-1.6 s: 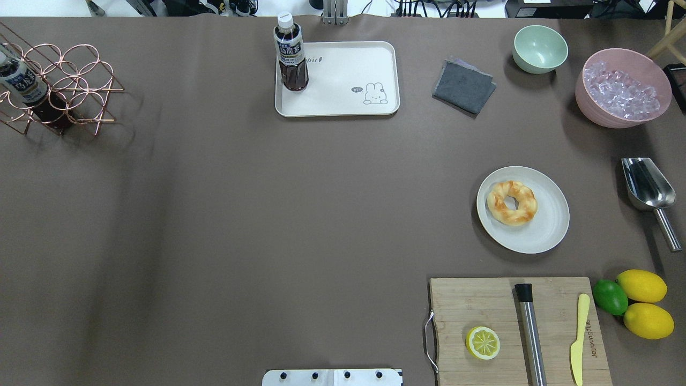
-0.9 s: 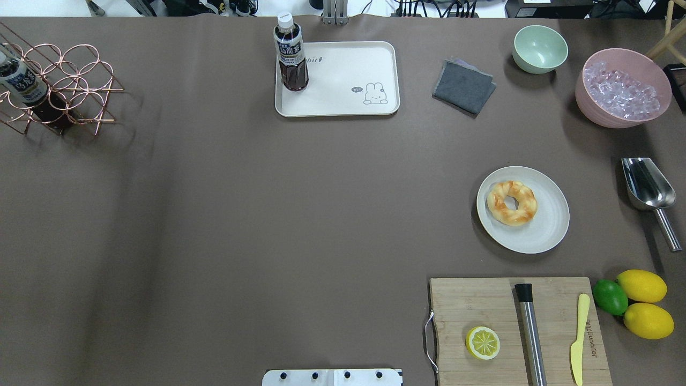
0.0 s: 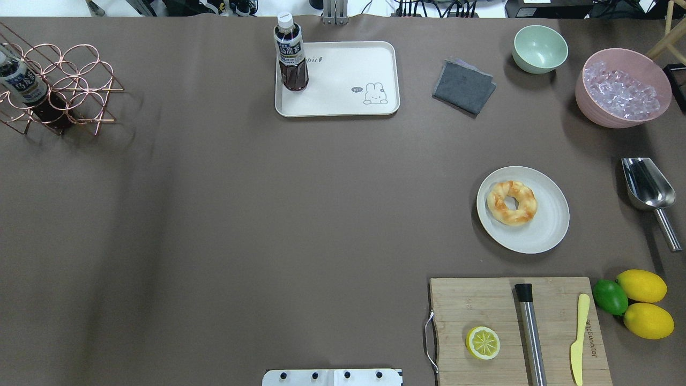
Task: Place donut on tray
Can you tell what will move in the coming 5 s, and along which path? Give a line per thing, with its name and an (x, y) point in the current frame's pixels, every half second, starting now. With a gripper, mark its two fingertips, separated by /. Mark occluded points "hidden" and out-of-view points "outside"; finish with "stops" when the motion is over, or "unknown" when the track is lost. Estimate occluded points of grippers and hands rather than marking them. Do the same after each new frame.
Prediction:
white round plate: (523, 209) (523, 209) (523, 209) (523, 209) (523, 209) (523, 209) (523, 209) (523, 209) (516, 206) (495, 186) (461, 155)
golden donut: (511, 203) (511, 203) (511, 203) (511, 203) (511, 203) (511, 203) (511, 203) (511, 203) (505, 199) (485, 179) (452, 148)
black robot gripper: outside outside outside (676, 137)/(679, 145) (615, 153)/(610, 169) (565, 179)/(562, 192) (558, 186)/(557, 198) (552, 193)/(551, 204) (549, 194)/(549, 204) (538, 177)/(536, 187) (509, 148)/(504, 159)

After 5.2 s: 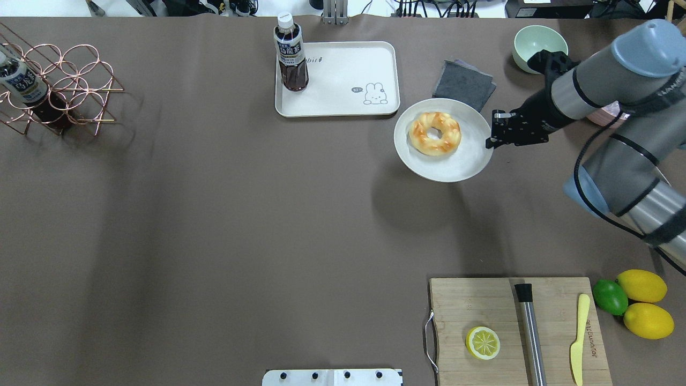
white round plate: (444, 139) (413, 106) (387, 86) (364, 72) (356, 73) stops
golden donut: (435, 133) (406, 101) (381, 80) (360, 66) (353, 68) (356, 70) stops
black robot gripper: (491, 133)/(487, 144) (455, 101)/(453, 110) (424, 78)/(425, 89) (398, 63)/(402, 74) (388, 61)/(393, 73) (379, 51)/(385, 69) (377, 48)/(381, 63) (421, 42)/(424, 59) (513, 76)/(516, 93) (605, 111)/(609, 126) (665, 133)/(669, 148)

